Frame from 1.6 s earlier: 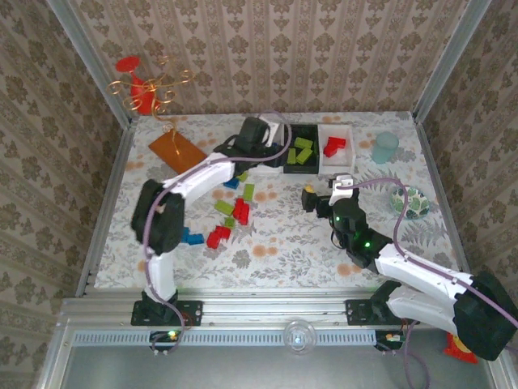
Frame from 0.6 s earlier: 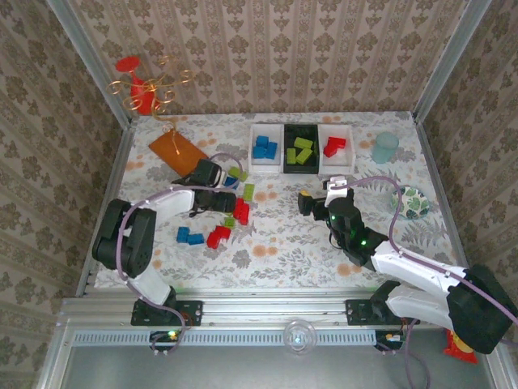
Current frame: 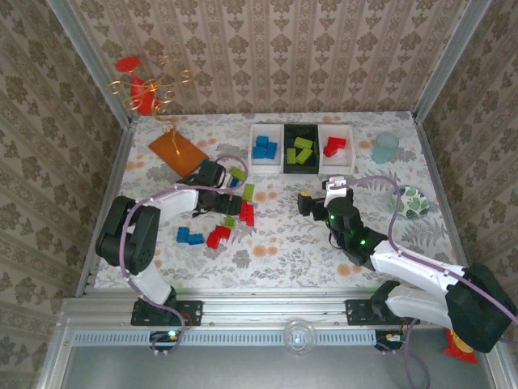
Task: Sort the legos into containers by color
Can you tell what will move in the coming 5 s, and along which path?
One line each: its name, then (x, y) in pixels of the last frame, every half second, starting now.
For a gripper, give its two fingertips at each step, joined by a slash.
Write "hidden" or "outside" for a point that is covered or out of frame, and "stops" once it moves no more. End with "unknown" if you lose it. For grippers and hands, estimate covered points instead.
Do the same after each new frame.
long red lego brick: (250, 216) (255, 217) (257, 217) (257, 217) (257, 217) (257, 217) (257, 217) (257, 215) (257, 211) (257, 208) (259, 204)
robot's left gripper: (214, 202)/(236, 207) (218, 207)/(241, 213) (216, 206)/(235, 210) (228, 186)/(244, 190) (279, 138)/(295, 143) (289, 137)/(309, 144) (241, 149)/(264, 155) (206, 196)/(229, 199) stops
robot's right gripper: (305, 191)/(334, 188) (303, 191)/(333, 187) (303, 191)/(333, 187) (303, 191)/(333, 187) (303, 191)/(332, 187) (303, 191)/(333, 187) (289, 195)/(317, 188) (259, 222)/(279, 212) (259, 227)/(273, 220) (260, 218)/(270, 213) (256, 210)/(264, 205)

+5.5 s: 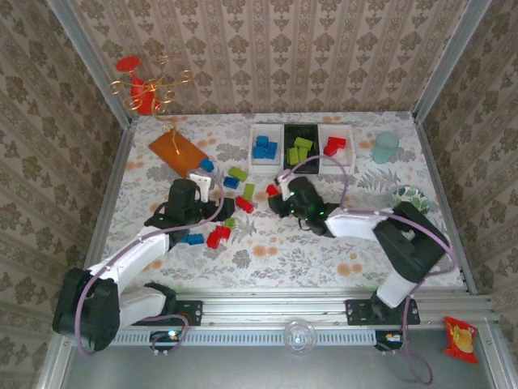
long red lego brick: (274, 192) (335, 141) (334, 147) (332, 154) (331, 159) (331, 159) (331, 159) (331, 159) (331, 159) hidden (331, 159)
long red lego brick: (244, 204) (244, 204) (244, 204) (244, 204) (243, 203) (249, 199) (288, 174) (346, 142) hidden (342, 151) (342, 151)
robot's left gripper: (210, 198)/(231, 201) (216, 198)/(237, 202) (215, 197)/(236, 201) (198, 199)/(220, 199) (194, 201)/(214, 198) (195, 200)/(215, 197) (220, 196)/(237, 198) (233, 199)/(249, 204) (216, 199)/(235, 201) (201, 201)/(221, 199) (214, 191)/(237, 193)
robot's right gripper: (271, 198)/(277, 195) (331, 146)/(338, 147) (332, 148)/(346, 151) (269, 191)/(288, 183) (242, 213)/(256, 202) (243, 212)/(247, 208) (289, 174)/(294, 173) (339, 149)/(344, 150) (334, 146)/(351, 149) (269, 184)/(291, 177) (277, 192)/(301, 184)

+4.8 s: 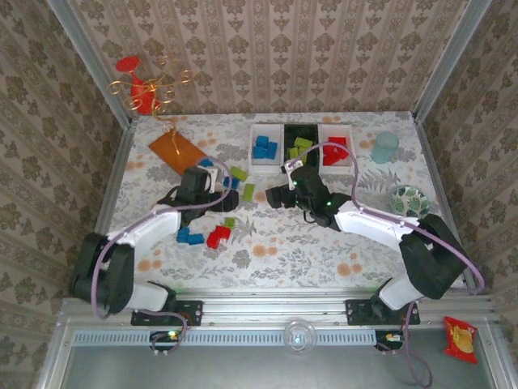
blue lego brick: (231, 183) hidden hidden hidden (274, 160) stops
blue lego brick: (206, 165) hidden hidden hidden hidden hidden hidden hidden hidden hidden (265, 160)
robot's left gripper: (212, 196)/(234, 197) (218, 187)/(239, 190) (225, 180)/(238, 183) (245, 155)/(258, 159) (260, 141)/(276, 146) (202, 156)/(221, 156) (198, 173)/(216, 171) (205, 162)/(219, 160) (213, 161)/(221, 160) (264, 137)/(272, 138) (260, 147)/(275, 150)
robot's right gripper: (271, 190)/(295, 182) (276, 205)/(299, 195) (270, 209)/(291, 196) (286, 200)/(311, 191) (292, 196)/(319, 188) (291, 196)/(318, 188) (291, 198)/(318, 190) (291, 199)/(318, 191) (286, 201)/(311, 191) (286, 199)/(312, 190) (289, 197)/(315, 188)

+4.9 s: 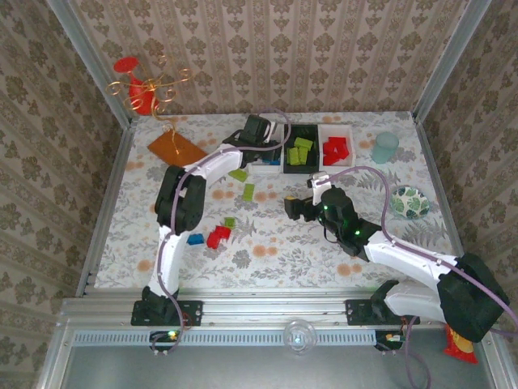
blue lego brick: hidden (183, 235) (183, 235) hidden hidden hidden hidden (273, 148) stops
robot's left gripper: (263, 146)/(277, 150) (231, 158)/(251, 163) (179, 223)/(202, 221) (176, 233)/(194, 228) (177, 231)/(186, 228) (229, 154)/(237, 154) (266, 140)/(277, 141) (244, 155)/(261, 156) (184, 217)/(206, 216) (184, 233)/(204, 231) (187, 235)/(204, 233)
robot's right gripper: (289, 197)/(315, 188) (289, 197)/(315, 188) (284, 206)/(309, 196) (283, 205)/(308, 196) (283, 205)/(308, 196) (286, 200)/(312, 191) (288, 197)/(315, 188) (288, 197)/(315, 188) (288, 200)/(314, 191) (266, 221)/(286, 204) (266, 220)/(286, 203)

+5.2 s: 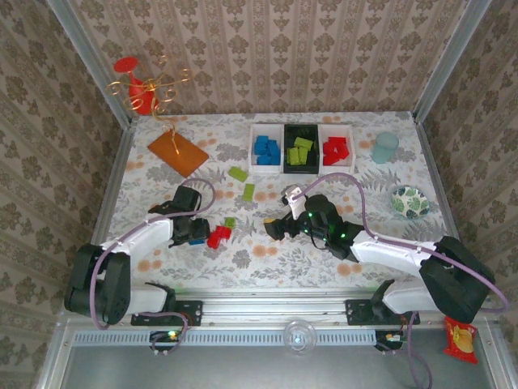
blue lego brick: (196, 239) (196, 239) hidden hidden hidden (269, 139) (269, 139) (269, 139) (269, 139) hidden hidden
robot's left gripper: (189, 235)/(204, 233) (190, 233)/(203, 231) (228, 161)/(241, 160) (260, 135)/(274, 135) (239, 160)/(257, 161) (223, 210)/(241, 213) (225, 218)/(238, 221) (232, 217)/(240, 219) (272, 157)/(280, 159) (298, 146)/(306, 148) (295, 147)/(309, 150)
robot's right gripper: (266, 220)/(287, 203) (267, 219)/(288, 202) (273, 210)/(297, 195) (284, 202)/(311, 191) (286, 200)/(314, 190) (286, 203)/(313, 193) (280, 207)/(306, 195) (281, 205)/(307, 193) (304, 193)/(334, 189) (306, 193)/(336, 189) (309, 192)/(339, 189)

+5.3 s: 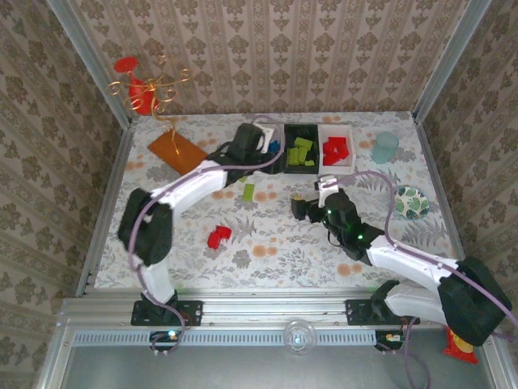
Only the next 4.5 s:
short red lego brick: (214, 240) (214, 240) (214, 240) (215, 241) hidden hidden (332, 151) stops
robot's left gripper: (267, 155)/(284, 159) (212, 210)/(231, 213) (210, 235)/(227, 238) (211, 238)/(220, 239) (234, 205)/(242, 207) (306, 150)/(313, 153) (327, 142)/(337, 145) (296, 148)/(310, 153) (222, 168)/(239, 167) (221, 165)/(239, 162)
robot's right gripper: (297, 197)/(324, 190) (270, 217)/(290, 202) (269, 218)/(289, 203) (273, 211)/(296, 197) (290, 199)/(317, 189) (313, 193)/(343, 190) (316, 191)/(347, 189) (314, 191)/(344, 189) (309, 197)/(338, 193) (309, 197)/(338, 193)

